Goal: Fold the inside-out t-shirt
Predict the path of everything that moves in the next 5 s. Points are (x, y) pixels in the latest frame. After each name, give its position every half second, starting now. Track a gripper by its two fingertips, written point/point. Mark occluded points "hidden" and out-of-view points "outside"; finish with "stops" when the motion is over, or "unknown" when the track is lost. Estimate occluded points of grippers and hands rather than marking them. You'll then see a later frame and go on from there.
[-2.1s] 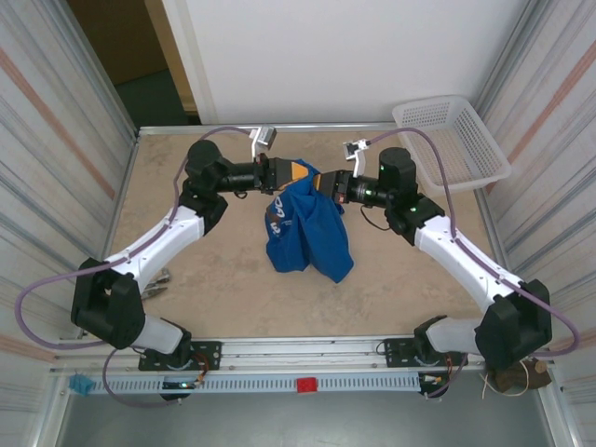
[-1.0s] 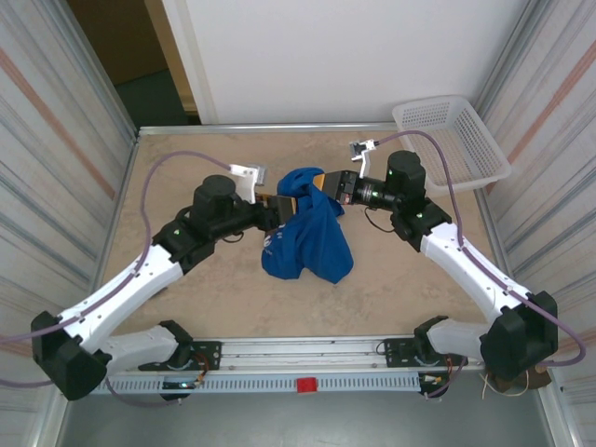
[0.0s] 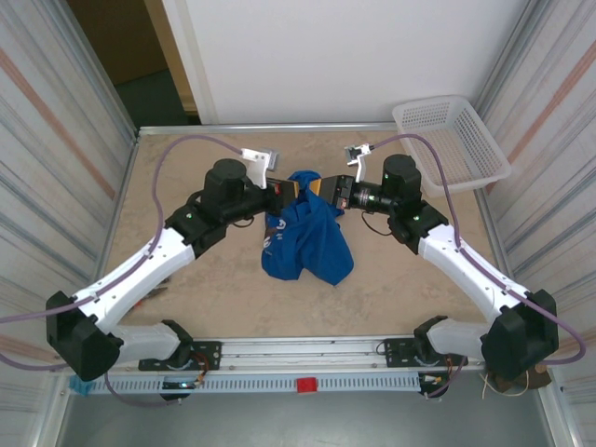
blue t-shirt: (307, 234) (306, 232) (304, 230) (304, 227) (307, 234) (309, 237) (310, 234) (306, 230) (282, 222) (252, 210) (252, 210)
robot's left gripper: (297, 186)/(298, 186) (288, 161)/(288, 161) (290, 163)/(290, 163) (277, 164)/(277, 164) (267, 178)/(276, 172) (288, 200)/(301, 204) (298, 190)/(299, 190) (292, 185)/(292, 185) (218, 140)/(218, 140) (226, 177)/(243, 171) (238, 220)/(259, 218)
robot's right gripper: (312, 185)/(312, 185) (321, 189)/(333, 190) (300, 195)/(315, 191) (305, 192)/(305, 192) (314, 189)/(314, 189) (317, 187)/(317, 187) (318, 186)/(323, 184) (337, 181)/(353, 179) (339, 201)/(358, 202) (343, 219)/(364, 221) (297, 224)/(314, 225)

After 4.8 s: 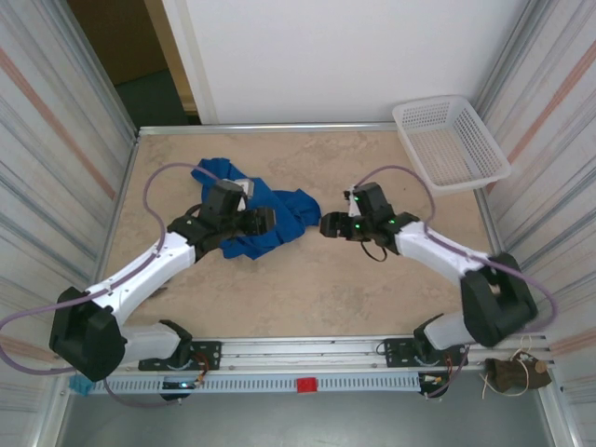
blue t-shirt: (252, 210) (263, 206) (296, 193) (321, 223) (299, 224) (277, 241) (293, 242) (308, 240) (333, 232) (351, 216) (319, 181)
robot's left gripper: (250, 217)/(270, 217) (231, 215)/(252, 212) (241, 209)/(261, 208) (286, 214)/(307, 220) (283, 192)/(283, 192) (285, 191)/(285, 191) (281, 197)/(283, 198) (259, 201)/(259, 201) (267, 175)/(275, 180) (320, 219)/(332, 226) (267, 144)/(267, 144)
robot's right gripper: (323, 226)/(343, 228) (287, 218)/(287, 218) (299, 136)/(299, 136) (300, 153)/(300, 153) (351, 175)/(351, 175) (340, 200)/(358, 203) (323, 201)/(323, 201) (363, 191)/(363, 191) (377, 146)/(377, 146) (365, 141)/(365, 141) (381, 138)/(381, 138)

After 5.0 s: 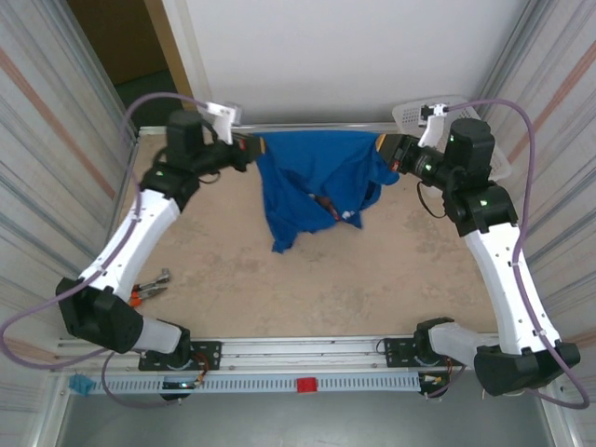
blue t-shirt: (319, 181) (311, 201) (303, 222) (303, 230) (304, 234) (303, 236) (298, 231) (294, 240) (296, 242) (299, 245) (302, 248)
robot's left gripper: (266, 142)/(266, 142) (253, 163)/(254, 163) (249, 167)/(253, 168) (279, 210)/(294, 218) (312, 218)/(322, 223) (287, 183)/(287, 183) (282, 186)/(282, 186) (295, 196)/(295, 196) (291, 192)/(291, 192) (258, 185)/(268, 185) (278, 206)/(296, 213)
robot's right gripper: (381, 139)/(381, 139) (384, 148)/(384, 148) (366, 156)/(366, 156) (338, 183)/(338, 183) (344, 182)/(344, 182) (362, 190)/(362, 190) (353, 171)/(371, 176) (317, 212)/(336, 204) (314, 196)/(314, 196) (321, 205)/(321, 205) (325, 201)/(325, 201)

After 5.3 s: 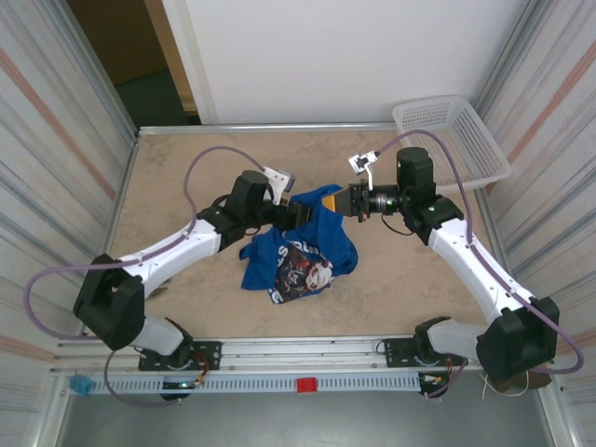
blue t-shirt: (304, 250) (303, 240) (301, 231) (301, 228) (301, 228) (301, 228) (302, 232) (308, 231) (308, 231) (302, 228) (298, 225)
robot's left gripper: (288, 203)/(307, 211) (301, 183)/(301, 183) (304, 178)/(304, 178) (305, 178)/(305, 178) (305, 179)/(305, 179) (305, 177)/(305, 177) (299, 171)/(299, 171) (295, 189)/(306, 196) (316, 192)/(325, 196) (294, 173)/(294, 173) (297, 181)/(297, 181)
robot's right gripper: (324, 200)/(324, 200) (345, 181)/(348, 182) (331, 182)/(346, 181) (310, 194)/(321, 191) (315, 188)/(322, 184) (305, 190)/(311, 186) (324, 183)/(324, 183) (329, 161)/(329, 161) (321, 162)/(321, 162) (332, 154)/(345, 157) (320, 178)/(332, 175)

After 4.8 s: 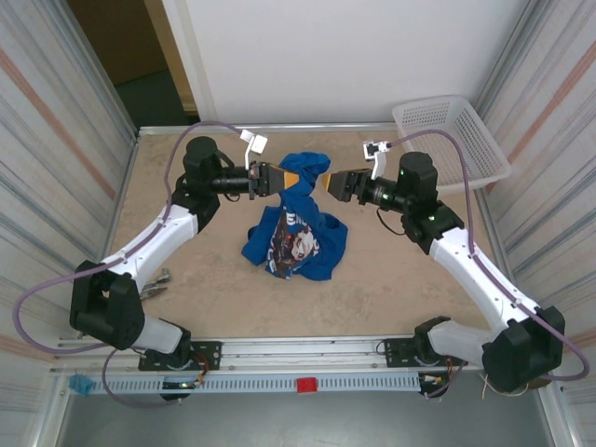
blue t-shirt: (298, 225) (297, 223) (297, 227) (296, 233) (296, 235) (301, 235) (310, 235) (313, 235) (315, 230) (320, 227) (332, 226)
robot's left gripper: (297, 179)/(297, 180) (296, 181)/(296, 181) (278, 167)/(279, 167) (271, 169)/(272, 169) (254, 222)/(268, 219) (273, 224)/(273, 224) (246, 184)/(246, 184) (304, 207)/(318, 212) (330, 194)/(343, 197) (305, 157)/(305, 157) (283, 213)/(301, 217)
robot's right gripper: (325, 177)/(338, 174) (319, 163)/(319, 163) (345, 162)/(345, 162) (321, 180)/(334, 177) (307, 209)/(322, 210) (324, 188)/(324, 188) (371, 177)/(371, 177) (362, 182)/(362, 182) (363, 178)/(363, 178) (394, 168)/(394, 168) (396, 148)/(396, 148)

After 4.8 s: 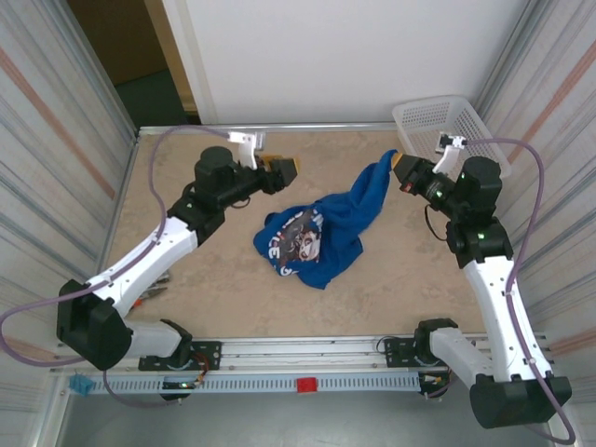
blue t-shirt: (327, 227) (341, 225) (344, 206) (360, 186) (370, 180) (373, 181) (321, 148) (312, 116) (307, 192) (304, 221) (304, 220)
robot's left gripper: (284, 160)/(299, 163) (294, 238)/(313, 244) (284, 161)/(284, 161) (261, 151)/(277, 151) (291, 199)/(305, 194) (322, 190)/(322, 190) (221, 76)/(221, 75) (194, 58)/(194, 58) (217, 236)/(217, 236) (212, 250)/(212, 250) (210, 245)/(210, 244)
robot's right gripper: (396, 156)/(396, 156) (395, 149)/(395, 149) (403, 111)/(403, 111) (408, 59)/(408, 59) (412, 81)/(412, 81) (429, 81)/(429, 81) (429, 53)/(429, 53) (431, 24)/(431, 24) (382, 239)/(382, 239) (390, 266)/(400, 274) (357, 277)/(369, 281)

